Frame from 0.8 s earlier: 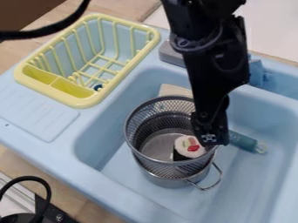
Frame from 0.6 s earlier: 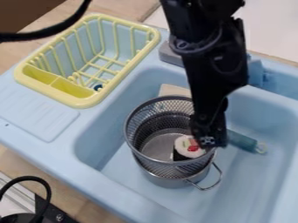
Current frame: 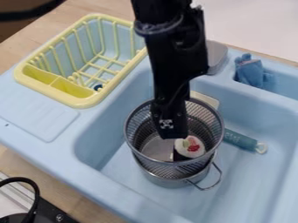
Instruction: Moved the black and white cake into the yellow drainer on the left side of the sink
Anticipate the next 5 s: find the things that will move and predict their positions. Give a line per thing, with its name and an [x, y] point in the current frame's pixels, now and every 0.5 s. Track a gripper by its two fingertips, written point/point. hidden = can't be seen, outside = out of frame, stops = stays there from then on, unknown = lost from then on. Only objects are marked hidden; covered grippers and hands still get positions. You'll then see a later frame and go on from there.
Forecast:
black and white sushi-shaped cake: [189, 152] [189, 152] [189, 152] [189, 150] [190, 146] [187, 143] [185, 133] [204, 113] [230, 108] [185, 94] [126, 78]
black robot gripper: [174, 137]/[180, 103] [185, 147]/[190, 115] [181, 157]/[187, 124] [181, 161]/[188, 130] [184, 160]/[190, 134] [182, 158]/[188, 134] [180, 147]/[187, 125] [197, 128]/[205, 105] [219, 122]/[230, 100] [177, 107]/[185, 86] [122, 88]/[128, 69]

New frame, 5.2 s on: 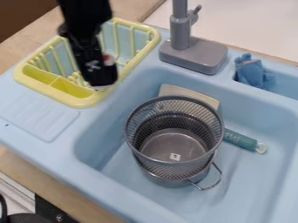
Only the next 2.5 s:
black and white sushi-shaped cake: [101, 71] [77, 71] [75, 61] [95, 61] [106, 61] [108, 67]
black robot gripper: [98, 80]/[103, 62] [73, 81]/[78, 63] [74, 69]/[76, 52] [99, 67]/[90, 54] [111, 67]/[99, 55] [112, 68]/[90, 53]

